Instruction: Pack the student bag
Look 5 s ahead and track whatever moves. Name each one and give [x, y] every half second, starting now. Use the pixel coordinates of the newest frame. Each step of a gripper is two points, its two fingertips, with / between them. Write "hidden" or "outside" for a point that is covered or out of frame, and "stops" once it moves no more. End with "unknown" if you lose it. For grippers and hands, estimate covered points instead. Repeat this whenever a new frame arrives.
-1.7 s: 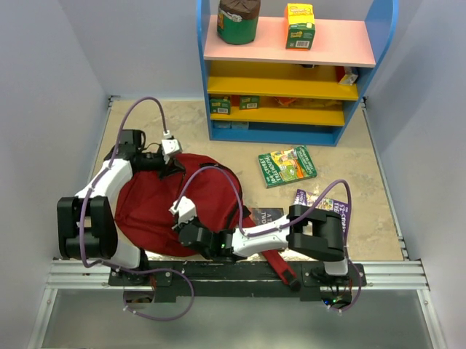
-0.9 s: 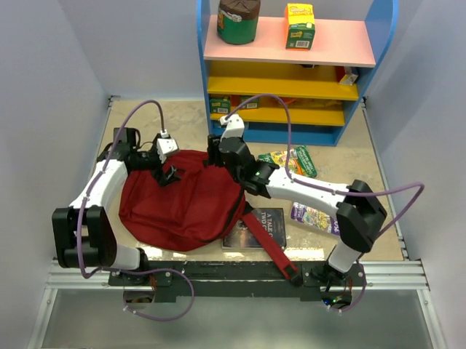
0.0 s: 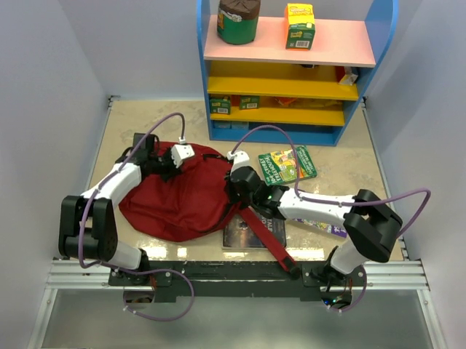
red backpack: [182, 194] [173, 193] [168, 205] [168, 196] stops
robot's left gripper: [182, 172]/[182, 172] [172, 171]/[172, 171] [165, 184]/[165, 184] [168, 171]/[168, 171] [170, 175]/[170, 175] [170, 180]/[170, 180] [170, 180]/[170, 180] [170, 180]/[170, 180] [169, 176]/[169, 176] [168, 157]/[170, 181] [210, 174]/[197, 198]
robot's right gripper: [225, 189]/[225, 189] [200, 222]/[203, 219] [218, 172]/[228, 168] [212, 201]/[214, 200] [219, 184]/[229, 180] [208, 187]/[217, 182] [203, 187]/[211, 183] [202, 187]/[202, 187] [201, 201]/[201, 201] [212, 205]/[212, 205] [215, 206]/[215, 206]

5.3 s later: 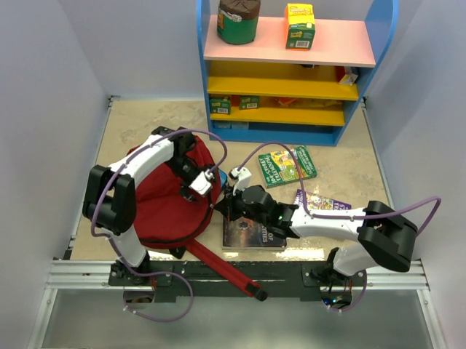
red backpack: [170, 194] [169, 194] [163, 190] [159, 187] [157, 186] [153, 188] [151, 192] [152, 193] [155, 194] [156, 193] [159, 189]
blue pencil case: [211, 186] [211, 186] [211, 184] [213, 179] [216, 176] stops
robot's left gripper: [217, 186]/[202, 204] [209, 197]/[209, 197] [194, 166]/[194, 166] [187, 157]/[187, 157] [180, 142]/[180, 142] [173, 141]/[178, 146] [189, 178]/[187, 193] [197, 175]/[188, 193] [201, 189]/[199, 194] [198, 155]/[198, 155] [187, 142]/[187, 142]
robot's right gripper: [216, 206]/[216, 206] [215, 204]/[215, 204] [208, 198]/[208, 198] [188, 205]/[188, 205] [185, 202]/[185, 202] [167, 221]/[167, 221] [175, 217]/[175, 217] [187, 224]/[187, 224] [195, 231]/[195, 231] [185, 194]/[185, 194] [181, 177]/[181, 177]

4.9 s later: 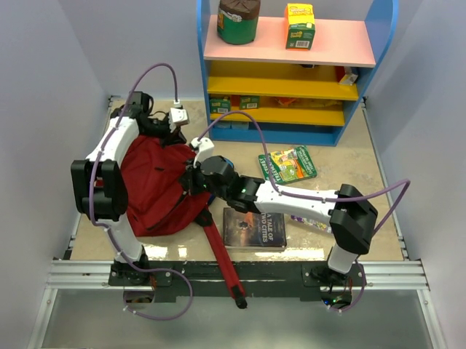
blue pencil case: [216, 176] [216, 176] [216, 176] [217, 176] [217, 175] [219, 171] [221, 166] stops
robot's left gripper: [186, 142]/[186, 142] [201, 168]/[194, 183] [210, 183]/[200, 197] [214, 180]/[201, 198] [208, 191]/[208, 191] [198, 163]/[198, 163] [196, 163]/[196, 163] [187, 157]/[187, 168] [191, 179]/[189, 199] [189, 180]/[193, 203] [190, 179]/[198, 198]
robot's right gripper: [180, 178]/[180, 178] [194, 177]/[194, 177] [201, 196]/[201, 196] [198, 208]/[198, 208] [195, 210]/[195, 210] [176, 218]/[176, 218] [148, 231]/[151, 227] [182, 187]/[197, 180] [200, 189]/[212, 185] [192, 181]/[199, 180] [191, 173]/[194, 172]

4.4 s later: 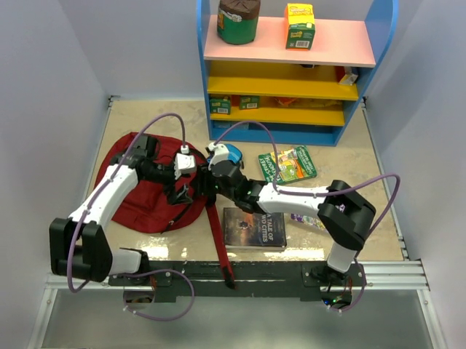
A Tale of Two Cities book: [254, 229] [254, 229] [254, 229] [254, 229] [254, 229] [254, 229] [254, 229] [254, 229] [254, 228] [253, 227] [245, 220]
robot's left gripper: [190, 178]/[193, 200] [190, 180]/[197, 200] [196, 188]/[196, 188] [192, 186]/[192, 186] [189, 184]/[189, 184] [173, 169]/[173, 169] [144, 157]/[144, 157] [147, 166]/[147, 166] stops
robot's right gripper: [191, 182]/[200, 180] [191, 172]/[194, 172] [200, 169]/[205, 169] [205, 181]/[212, 180] [188, 196]/[196, 194] [195, 203]/[195, 203] [191, 218]/[197, 217] [217, 198]/[241, 198] [245, 233]/[267, 238] [250, 248]/[273, 255] [252, 217]/[273, 227]

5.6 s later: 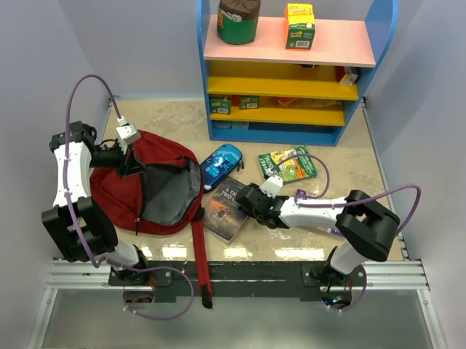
A Tale of Two Cities book: [229, 209] [230, 206] [233, 205] [239, 208] [241, 209] [231, 210] [221, 211] [215, 210] [218, 206] [212, 197] [196, 189]
blue pencil case: [219, 167] [217, 166] [216, 165] [216, 165] [216, 165] [215, 163] [214, 161] [212, 160] stops
robot's left gripper: [148, 168]/[148, 168] [151, 169]/[151, 169] [157, 170]/[157, 170] [156, 167]/[156, 167] [157, 169]/[157, 169] [158, 169]/[158, 169] [167, 177]/[167, 177] [173, 181]/[173, 181] [173, 183]/[173, 183] [165, 163]/[165, 163] [164, 164]/[164, 164]
robot's right gripper: [243, 204]/[253, 208] [244, 200]/[245, 200] [231, 182]/[232, 182] [207, 170]/[223, 169] [241, 199]/[264, 200] [239, 204]/[258, 205] [222, 210]/[236, 209] [223, 208]/[226, 208] [226, 200]/[226, 200] [214, 170]/[214, 170] [175, 157]/[175, 157]

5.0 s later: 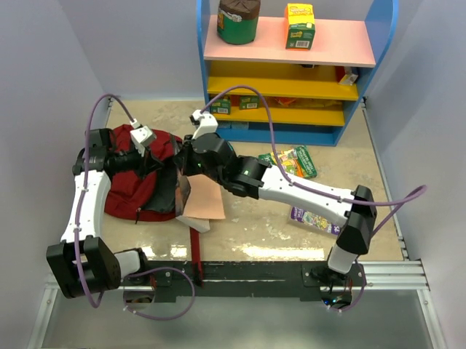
A Tale of Two Cities book: [195, 189] [201, 197] [205, 204] [202, 206] [195, 214] [192, 218] stops
robot's left gripper: [164, 164]/[164, 164] [165, 171]/[165, 171] [165, 172]/[165, 172] [165, 172]/[165, 172] [165, 173]/[165, 173] stops
robot's right gripper: [175, 157]/[175, 157] [200, 189]/[201, 189] [214, 205]/[236, 205] [203, 193]/[220, 193] [206, 198]/[207, 198] [200, 196]/[200, 196] [173, 170]/[173, 170] [197, 185]/[216, 182] [191, 192]/[205, 186] [195, 198]/[195, 198] [192, 189]/[194, 189]

